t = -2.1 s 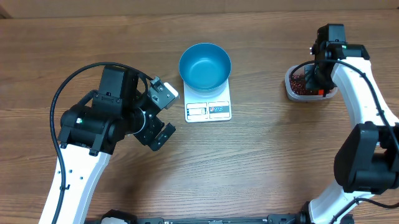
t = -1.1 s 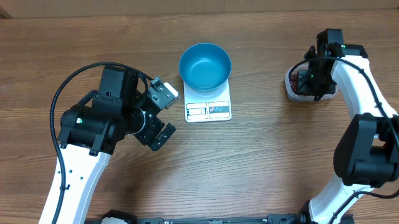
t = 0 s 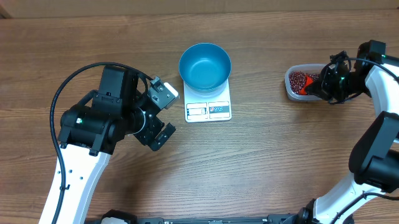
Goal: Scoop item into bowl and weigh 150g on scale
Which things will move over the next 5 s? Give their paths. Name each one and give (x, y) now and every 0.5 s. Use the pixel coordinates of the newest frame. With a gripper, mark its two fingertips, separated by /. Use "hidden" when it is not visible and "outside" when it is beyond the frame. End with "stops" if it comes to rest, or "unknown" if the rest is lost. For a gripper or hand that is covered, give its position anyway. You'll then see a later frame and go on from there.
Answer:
red measuring scoop: (310, 87) (311, 87) (312, 88) (317, 88) (319, 88) (319, 87) (320, 86) (319, 83) (319, 80) (313, 76) (292, 72)
robot's right gripper: (306, 92)/(306, 92) (309, 94)/(309, 94) (308, 93)/(308, 93) (318, 97)/(318, 97) (321, 96)/(321, 96) (323, 96)/(323, 96) (326, 96)/(326, 96) (324, 93)/(324, 93) (325, 91)/(325, 91) (323, 89)/(323, 89) (296, 82)/(296, 82)

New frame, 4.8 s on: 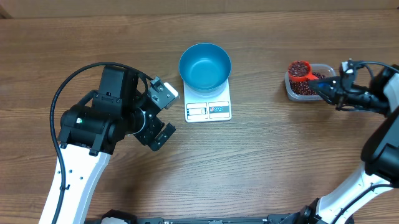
red measuring scoop: (304, 73) (274, 70) (244, 68) (222, 65) (216, 60) (218, 60) (221, 56) (216, 60) (214, 63) stops
robot's right gripper: (308, 84)/(308, 84) (278, 80)/(278, 80) (252, 80)/(252, 80) (229, 78)/(229, 78) (227, 72)/(227, 72) (228, 71)/(228, 71) (230, 69)/(230, 69) (223, 75)/(223, 75) (221, 77)/(221, 77) (223, 77)/(223, 77) (224, 76)/(224, 76)

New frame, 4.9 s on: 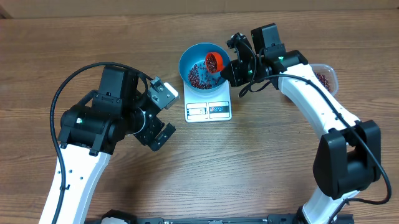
red measuring scoop: (216, 64) (218, 62) (216, 57) (219, 50) (223, 46) (227, 41) (234, 45) (249, 74) hidden hidden hidden
robot's right gripper: (224, 76)/(224, 76) (226, 75)/(226, 75) (224, 72)/(224, 72) (228, 66)/(228, 66) (234, 59)/(234, 59) (239, 52)/(239, 52) (245, 66)/(245, 66) (265, 93)/(265, 93) (305, 99)/(305, 99) (322, 86)/(322, 86) (316, 88)/(316, 88)

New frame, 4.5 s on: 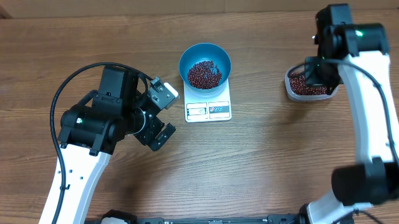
red measuring scoop: hidden hidden hidden hidden hidden hidden hidden hidden (309, 84) (313, 85) (318, 85)
robot's right gripper: (322, 86)/(322, 86) (316, 88)/(316, 88) (325, 83)/(325, 83) (324, 91)/(324, 91) (316, 93)/(316, 93) (310, 97)/(310, 97) (308, 98)/(308, 98) (313, 92)/(313, 92) (303, 96)/(303, 96) (307, 97)/(307, 97) (319, 98)/(319, 98)

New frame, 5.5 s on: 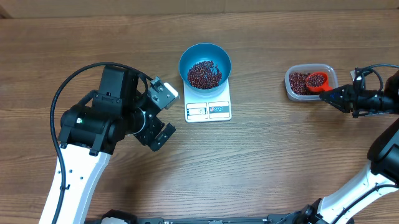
red measuring scoop: (319, 84) (309, 78) (298, 72) (266, 69) (228, 68) (214, 66) (212, 69) (213, 60) hidden hidden hidden
robot's right gripper: (321, 97)/(321, 97) (319, 94)/(319, 94) (301, 87)/(301, 87) (267, 82)/(267, 82) (233, 81)/(233, 81) (224, 81)/(224, 81) (218, 82)/(218, 82) (224, 75)/(224, 75) (230, 71)/(230, 71) (229, 67)/(229, 67) (229, 64)/(229, 64)

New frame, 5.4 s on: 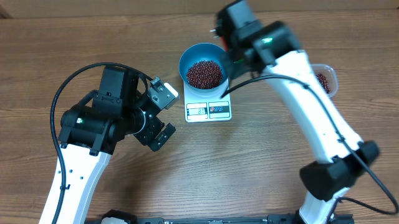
red measuring scoop: (224, 44) (300, 58) (323, 72) (320, 76) (317, 81) (318, 85) (322, 87) (323, 86) stops
robot's right gripper: (244, 65)/(244, 65) (312, 71)/(312, 71) (317, 87)/(317, 87) (321, 88)/(321, 88) (316, 90)/(316, 90) (316, 86)/(317, 88) (319, 89)/(323, 95) (324, 90)/(330, 96) (328, 88)/(331, 92) (328, 91)/(328, 91) (326, 91)/(326, 91)

